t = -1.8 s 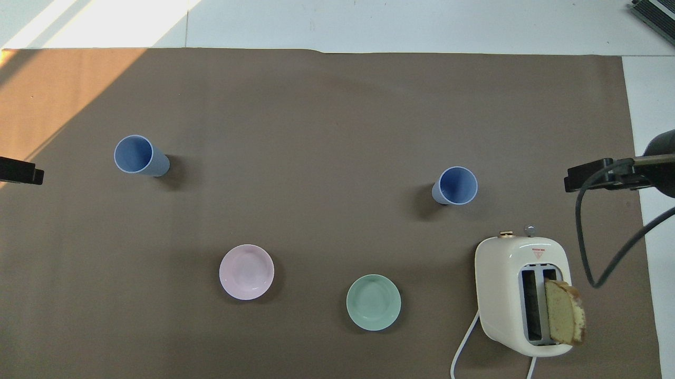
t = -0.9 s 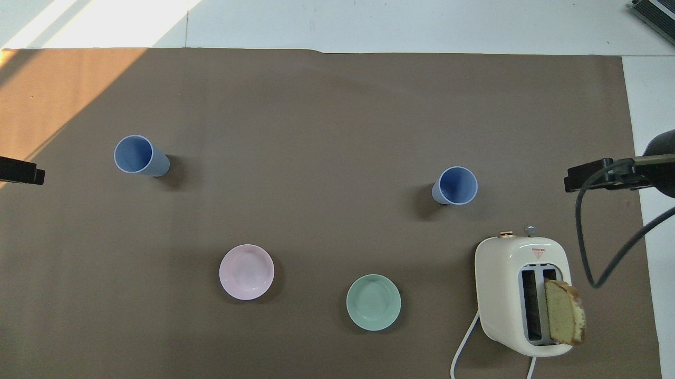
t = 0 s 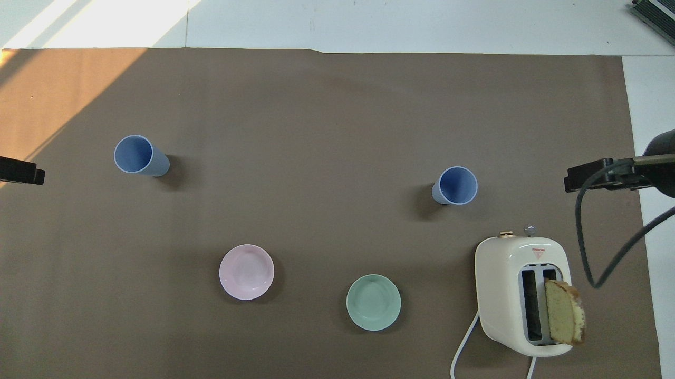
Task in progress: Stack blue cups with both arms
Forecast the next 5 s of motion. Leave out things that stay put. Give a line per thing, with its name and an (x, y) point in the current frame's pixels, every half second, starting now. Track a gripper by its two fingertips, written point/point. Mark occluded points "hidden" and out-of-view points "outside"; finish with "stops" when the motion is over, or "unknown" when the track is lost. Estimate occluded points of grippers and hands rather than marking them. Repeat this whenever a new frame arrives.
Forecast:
left gripper: (44, 173)/(43, 182) (44, 173)/(43, 182) (44, 173)/(43, 182) (44, 173)/(43, 182) (44, 173)/(43, 182) (44, 173)/(43, 182) (46, 169)/(45, 179) (65, 162)/(64, 171) (95, 154)/(94, 163) (114, 153)/(113, 162) (132, 147)/(131, 155)

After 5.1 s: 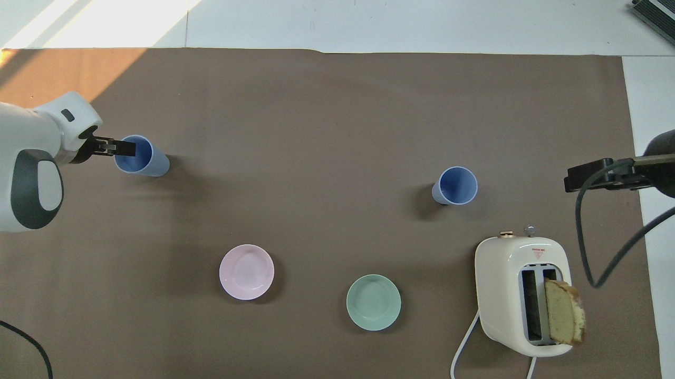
blue cup: (140, 156) (140, 156) (169, 149) (239, 150) (279, 160) (315, 181) (325, 187) stops
left gripper: (135, 145)/(134, 154) (137, 148)/(135, 156) (167, 142)/(166, 151) (240, 145)/(239, 154) (283, 156)/(282, 164) (327, 177)/(326, 186) (283, 154)/(283, 164) (220, 140)/(219, 152) (109, 125)/(109, 134) (76, 144)/(75, 154) (75, 162)/(73, 171)
right gripper: (565, 179)/(566, 189) (565, 179)/(566, 189) (565, 179)/(566, 189) (565, 179)/(566, 189) (565, 179)/(566, 189) (565, 179)/(566, 189) (565, 179)/(566, 189) (557, 182)/(558, 192) (524, 185)/(525, 196) (488, 181)/(489, 190) (467, 178)/(469, 188)

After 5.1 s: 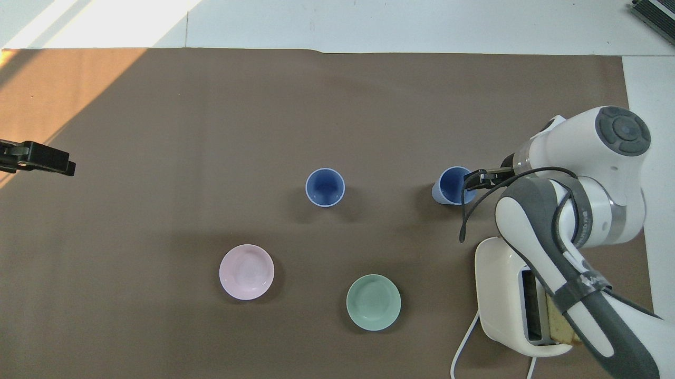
blue cup: (455, 186) (455, 186) (454, 186) (451, 182) (454, 166) (411, 162) (327, 162) (325, 166) (324, 172) (324, 175) (325, 186)
left gripper: (75, 164)/(73, 174) (69, 170)/(67, 180) (58, 175)/(56, 184) (52, 174)/(51, 183) (46, 166)/(45, 177) stops
right gripper: (464, 178)/(466, 187) (458, 177)/(460, 186) (456, 177)/(458, 184) (456, 173)/(458, 180) (461, 157)/(463, 164) (414, 152)/(416, 160) (322, 153)/(323, 161) (319, 157)/(319, 164) (317, 162)/(318, 170) stops

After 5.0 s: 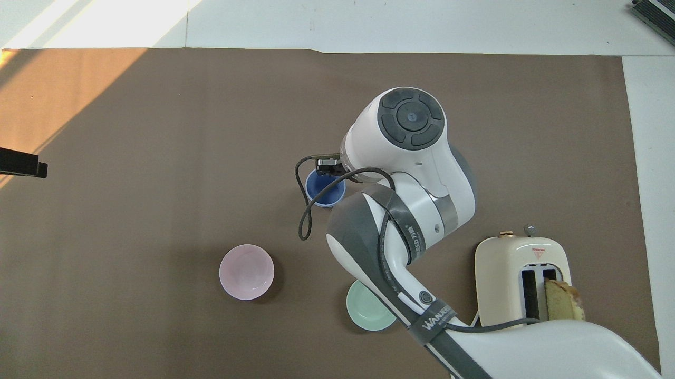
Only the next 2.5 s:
right gripper: (316, 163)/(317, 173) (333, 153)/(334, 163) (422, 152)/(424, 163) (518, 157)/(520, 169) (553, 160)/(555, 171) (556, 160)/(558, 170)

